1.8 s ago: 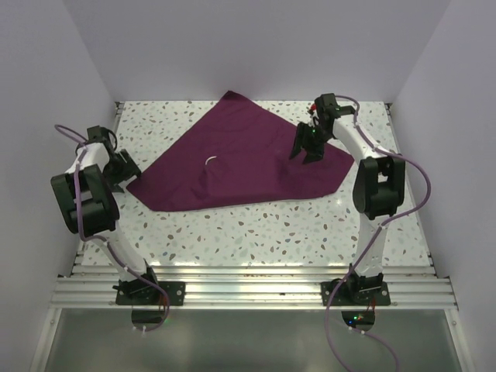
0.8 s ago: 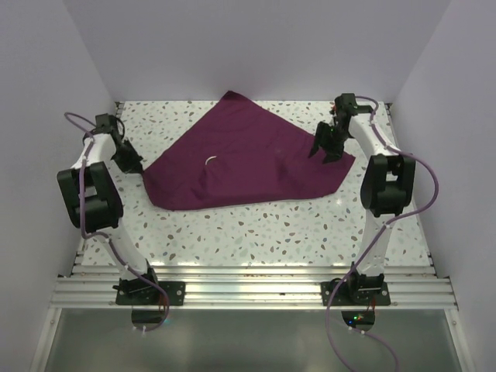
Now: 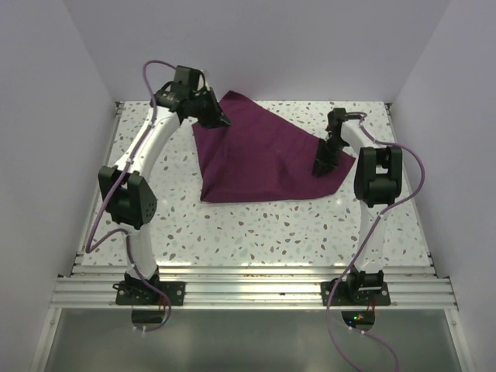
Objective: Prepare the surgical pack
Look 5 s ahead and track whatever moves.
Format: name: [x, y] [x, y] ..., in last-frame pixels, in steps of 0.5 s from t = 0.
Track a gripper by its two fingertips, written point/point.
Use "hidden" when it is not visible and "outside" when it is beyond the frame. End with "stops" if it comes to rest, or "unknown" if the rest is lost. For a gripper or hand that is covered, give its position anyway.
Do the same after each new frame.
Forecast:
robot's left gripper: [230, 123]/[230, 123] [267, 148]/[267, 148] [275, 155]/[275, 155] [277, 166]/[282, 165] [242, 145]/[258, 141] [198, 141]/[215, 134] [198, 151]/[211, 144] [194, 164]/[207, 157] [193, 169]/[206, 162] [193, 170]/[206, 163] [201, 186]/[210, 182]
robot's right gripper: [313, 174]/[318, 176] [313, 175]/[318, 176] [313, 175]/[318, 176] [313, 175]/[318, 176] [308, 158]/[320, 162] [304, 151]/[323, 159] [337, 154]/[353, 163] [345, 159]/[357, 165] [347, 154]/[356, 158] [350, 155]/[350, 156] [329, 140]/[329, 140]

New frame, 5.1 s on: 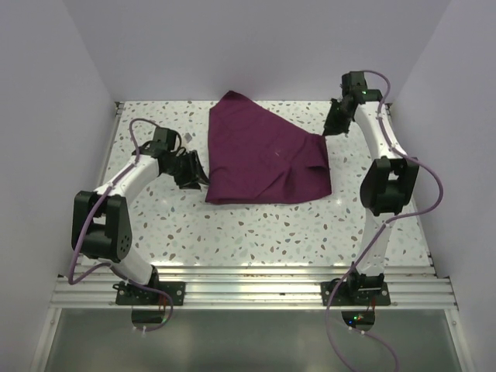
purple surgical cloth: [261, 156] [250, 154] [260, 155] [266, 156] stops
robot's left gripper: [201, 187]/[210, 183] [201, 195]/[209, 192] [202, 195]/[211, 191] [202, 193]/[211, 190] [202, 194]/[211, 191] [202, 197]/[211, 194] [203, 197]/[211, 194] [203, 201]/[212, 197] stops
robot's right gripper: [324, 134]/[324, 134] [269, 117]/[269, 117] [322, 140]/[322, 140] [337, 135]/[354, 140] [282, 135]/[282, 135] [299, 154]/[299, 154] [355, 148]/[361, 148] [340, 153]/[359, 157] [342, 158]/[357, 162] [343, 158]/[353, 160] [344, 157]/[344, 157]

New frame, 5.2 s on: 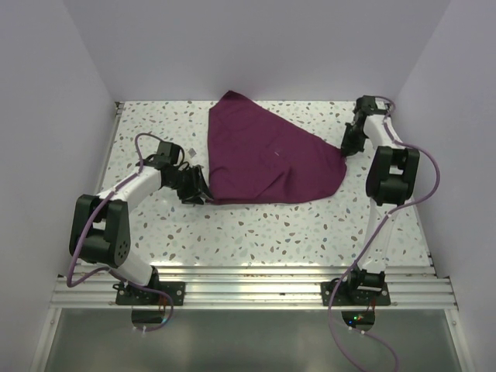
purple surgical cloth: [264, 156] [253, 154] [243, 153] [241, 153] [241, 153] [241, 153] [241, 153] [241, 153] [241, 153] [241, 154] [241, 161]
robot's left gripper: [204, 202]/[213, 198] [200, 201]/[209, 198] [199, 201]/[208, 198] [200, 202]/[208, 199] [197, 201]/[208, 197] [199, 200]/[205, 198] [216, 166]/[218, 165] [217, 166]/[219, 165] [224, 136]/[225, 135] [225, 151]/[226, 150] [224, 163]/[225, 162]
robot's right gripper: [343, 156]/[343, 156] [291, 130]/[291, 130] [244, 124]/[244, 124] [221, 139]/[221, 139] [210, 155]/[222, 157] [221, 146]/[226, 146] [248, 172]/[248, 172] [259, 180]/[259, 180] [254, 131]/[254, 131] [258, 147]/[258, 147] [259, 161]/[259, 161]

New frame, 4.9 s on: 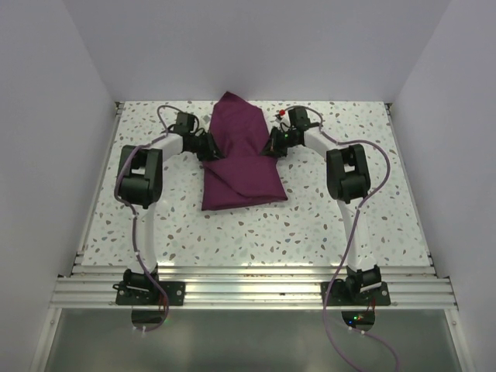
purple surgical cloth: [241, 157] [241, 176] [240, 180] stops
robot's left gripper: [225, 161]/[225, 160] [221, 180]/[221, 180] [215, 157]/[222, 154] [235, 152]/[236, 152] [226, 149]/[226, 149] [210, 149]/[210, 149] [198, 148]/[198, 148] [194, 149]/[199, 148] [206, 145]/[209, 144] [220, 159]/[220, 159] [218, 150]/[221, 149]
robot's right gripper: [259, 158]/[259, 158] [266, 181]/[266, 181] [265, 157]/[265, 157] [255, 158]/[255, 158] [265, 161]/[266, 161] [269, 164]/[269, 164] [270, 164]/[270, 164] [268, 160]/[269, 160] [249, 150]/[249, 150] stops

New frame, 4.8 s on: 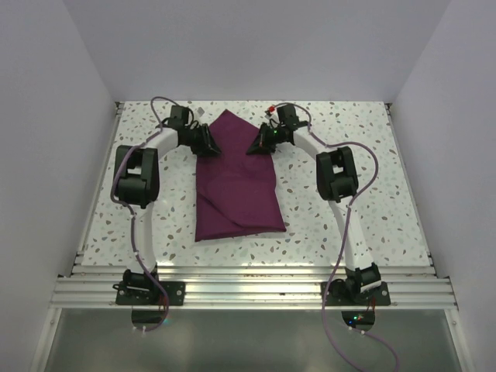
purple surgical cloth: [236, 180] [236, 180] [236, 180] [236, 180] [236, 180] [236, 180] [237, 180] [237, 179] [237, 177] [238, 192] [239, 206]
robot's left gripper: [216, 154]/[221, 152] [235, 166]/[236, 166] [230, 176]/[231, 176] [204, 147]/[210, 144] [196, 144]/[203, 142] [202, 137]/[209, 135] [211, 135]/[211, 135] [210, 126]/[210, 126] [203, 135]/[203, 135] [204, 160]/[204, 160] [206, 202]/[206, 202]
robot's right gripper: [248, 153]/[248, 153] [247, 155]/[247, 156] [252, 171]/[252, 171] [250, 148]/[261, 151] [259, 138]/[274, 140] [256, 137]/[268, 140] [256, 137]/[258, 138] [257, 133]/[258, 133] [259, 135]/[259, 135] [269, 160]/[269, 160] [275, 190]/[275, 190]

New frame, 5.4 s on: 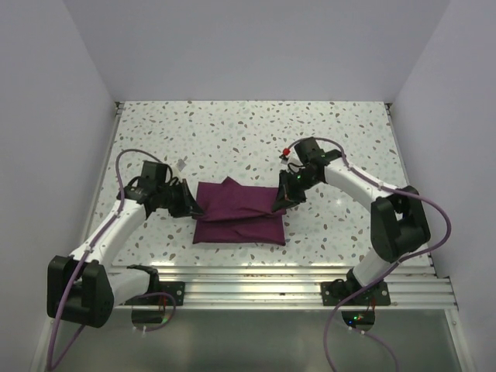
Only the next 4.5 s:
purple surgical cloth: [239, 214] [239, 218] [239, 219] [239, 219] [239, 219] [239, 220] [238, 226] [238, 226] [238, 224] [235, 215]
robot's left gripper: [202, 212]/[202, 212] [195, 220]/[201, 218] [192, 202]/[200, 200] [191, 202]/[200, 200] [192, 203]/[200, 201] [191, 193]/[199, 190] [193, 204]/[197, 203] [192, 227]/[193, 227] [198, 233]/[199, 233] [173, 231]/[182, 225]
robot's right gripper: [274, 210]/[274, 210] [271, 229]/[280, 230] [247, 181]/[264, 179] [228, 190]/[241, 187] [228, 197]/[232, 196] [233, 239]/[235, 238] [260, 231]/[274, 227] [295, 224]/[298, 224] [277, 210]/[280, 210] [263, 166]/[275, 168]

